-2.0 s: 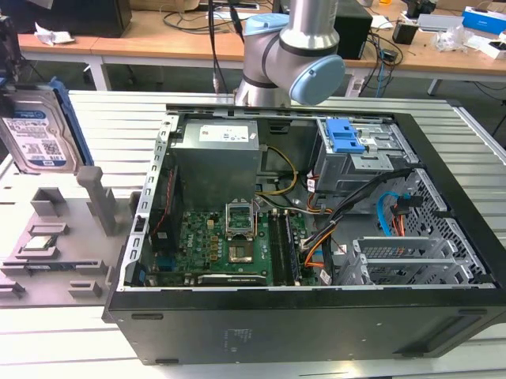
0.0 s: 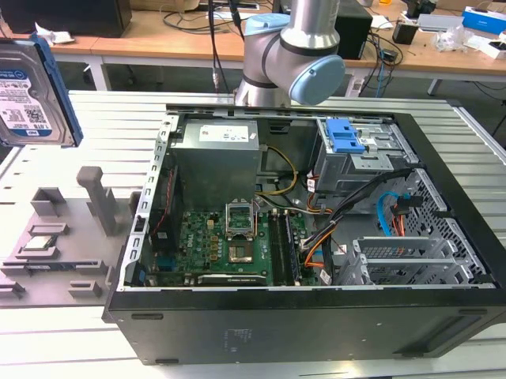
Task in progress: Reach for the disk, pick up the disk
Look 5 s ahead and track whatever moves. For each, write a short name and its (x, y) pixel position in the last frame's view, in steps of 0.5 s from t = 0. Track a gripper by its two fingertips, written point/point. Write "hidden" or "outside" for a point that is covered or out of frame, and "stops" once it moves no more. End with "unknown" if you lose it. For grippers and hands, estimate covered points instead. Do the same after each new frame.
hard disk in blue caddy: (30, 94) (28, 86) (26, 79) (24, 73) (22, 65) (20, 57) (19, 51) (18, 47) (17, 43) (16, 37) (15, 33)

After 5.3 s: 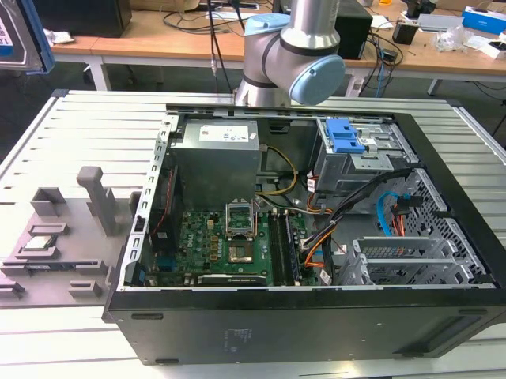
hard disk in blue caddy: (15, 30) (15, 26) (14, 22) (15, 19) (15, 16) (17, 14) (23, 14) (29, 14) (40, 14) (50, 14) (57, 15)

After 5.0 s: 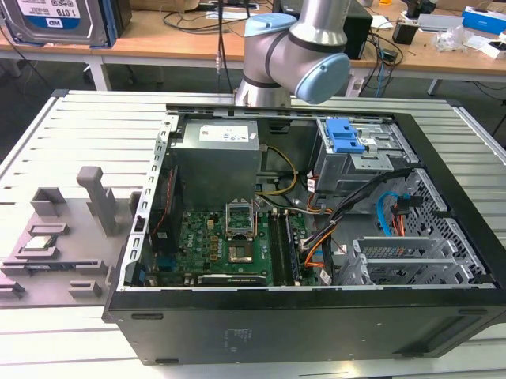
hard disk in blue caddy: (57, 15) (67, 16) (75, 18) (80, 19) (87, 21) (96, 24) (100, 27) (103, 29) (106, 31) (109, 33) (111, 34)

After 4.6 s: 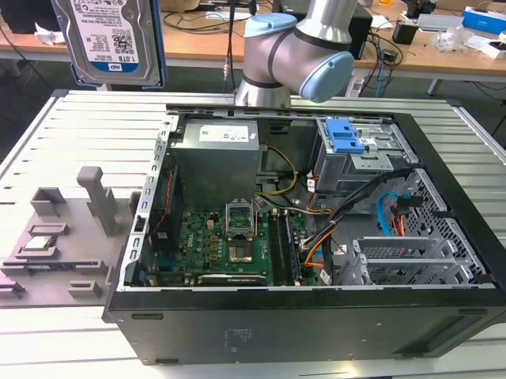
hard disk in blue caddy: (109, 33) (111, 34) (118, 35) (127, 35) (135, 35) (143, 35) (152, 35) (160, 35) (169, 37) (180, 39) (191, 40)

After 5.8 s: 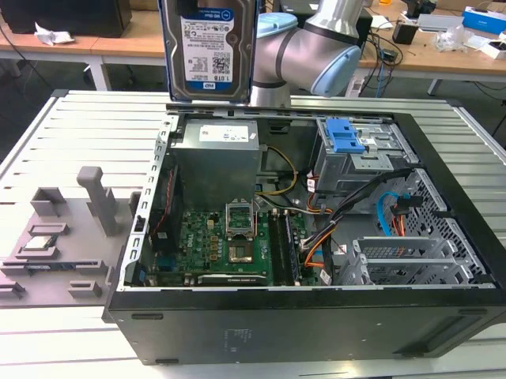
hard disk in blue caddy: (209, 43) (208, 51) (208, 55) (207, 58) (207, 60) (206, 62) (206, 64) (206, 66) (206, 68) (206, 70) (205, 73)
black robot gripper: (187, 15)/(190, 6) (187, 24)/(189, 15) (186, 31)/(189, 21) (186, 34)/(188, 24) (185, 36)/(188, 26) (185, 38)/(187, 28) (184, 40)/(187, 30) (184, 43)/(186, 32) (183, 46)/(186, 35) (183, 48)/(185, 37) (182, 50)/(184, 39)

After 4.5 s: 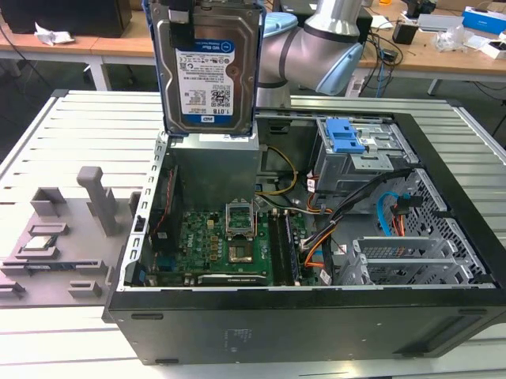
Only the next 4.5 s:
hard disk in blue caddy: (206, 70) (205, 73) (205, 75) (204, 80) (204, 84) (203, 89) (203, 94) (202, 99) (201, 102) (201, 105)
black robot gripper: (183, 48)/(185, 37) (182, 50)/(184, 39) (181, 52)/(184, 41) (180, 57)/(183, 46) (179, 62)/(182, 51) (178, 67)/(181, 56) (176, 73)/(179, 61) (175, 77)/(178, 65) (174, 81)/(177, 69) (173, 84)/(176, 72)

